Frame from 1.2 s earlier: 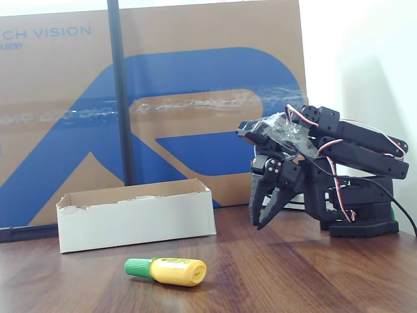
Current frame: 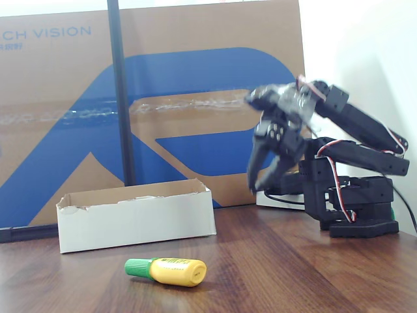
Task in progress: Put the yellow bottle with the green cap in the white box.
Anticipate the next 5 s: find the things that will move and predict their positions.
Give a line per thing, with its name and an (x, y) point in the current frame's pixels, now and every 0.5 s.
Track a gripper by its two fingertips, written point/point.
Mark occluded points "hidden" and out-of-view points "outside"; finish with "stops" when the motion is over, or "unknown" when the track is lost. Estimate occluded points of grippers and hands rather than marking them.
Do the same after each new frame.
yellow bottle with green cap: (167, 271) (167, 271) (167, 271) (167, 271) (167, 271) (167, 271) (167, 271) (167, 271) (176, 269) (185, 266) (179, 236)
black robot gripper: (252, 192)/(257, 190) (244, 183)/(248, 187) (217, 197)/(228, 202) (189, 212)/(209, 216) (181, 226)/(204, 229) (177, 239)/(203, 241) (161, 253)/(193, 252) (145, 267)/(183, 263) (154, 270)/(185, 263) (164, 273)/(186, 263) (158, 244)/(180, 236)

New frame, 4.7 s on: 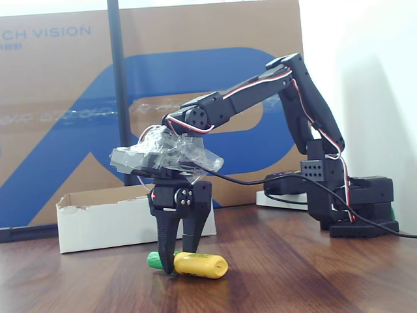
yellow bottle with green cap: (189, 265) (172, 216) (156, 168) (152, 143) (150, 137) (149, 151) hidden hidden hidden hidden hidden
black robot gripper: (168, 274)/(187, 263) (152, 225)/(175, 217) (136, 175)/(162, 172) (142, 144)/(160, 151) (146, 134)/(160, 147) (148, 152)/(161, 163) (149, 163)/(157, 170) (149, 173)/(153, 177) (174, 181)/(177, 185) (198, 188)/(201, 193) (227, 203)/(230, 208)

